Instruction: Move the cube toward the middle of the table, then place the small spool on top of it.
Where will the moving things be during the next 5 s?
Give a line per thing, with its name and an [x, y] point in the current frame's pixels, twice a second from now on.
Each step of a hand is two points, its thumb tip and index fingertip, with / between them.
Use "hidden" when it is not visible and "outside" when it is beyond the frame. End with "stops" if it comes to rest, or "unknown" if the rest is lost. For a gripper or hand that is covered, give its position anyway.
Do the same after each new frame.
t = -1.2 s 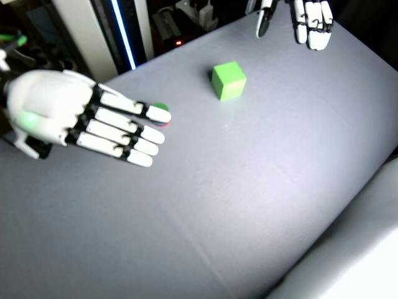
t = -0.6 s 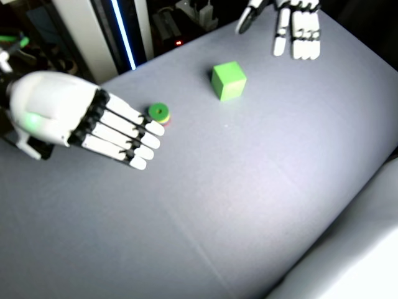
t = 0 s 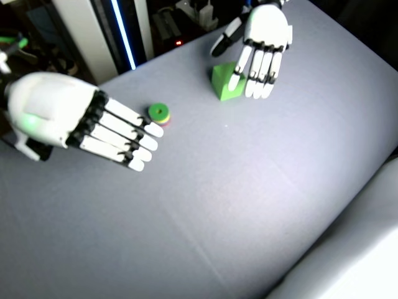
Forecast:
green cube: [229, 81] [235, 82] [253, 90] [257, 105] [248, 122] [242, 121] stops
left robot hand: [123, 112]/[162, 133] [123, 113]/[162, 134] [123, 113]/[161, 135] [126, 113]/[163, 135] [129, 114]/[164, 135] [129, 114]/[164, 135] [143, 102]/[176, 109] [151, 102]/[184, 100] [154, 106]/[180, 107] [154, 110]/[171, 115] [184, 108]/[202, 113]
right robot hand: [213, 55]/[231, 89] [226, 66]/[230, 98] [249, 75]/[252, 106] [252, 88]/[259, 123] [243, 106]/[249, 144] [229, 107]/[250, 143] [247, 68]/[277, 89] [246, 42]/[284, 55] [248, 38]/[287, 49] stops

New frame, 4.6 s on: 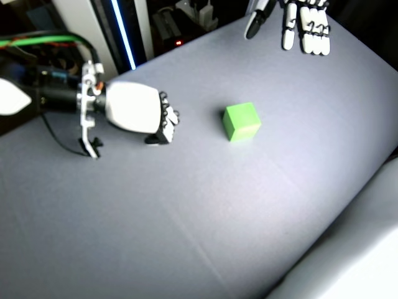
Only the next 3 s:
left robot hand: [154, 110]/[171, 116] [192, 107]/[210, 112] [227, 104]/[245, 109] [242, 104]/[260, 108] [246, 100]/[270, 100] [251, 92]/[285, 87] [256, 84]/[299, 73]

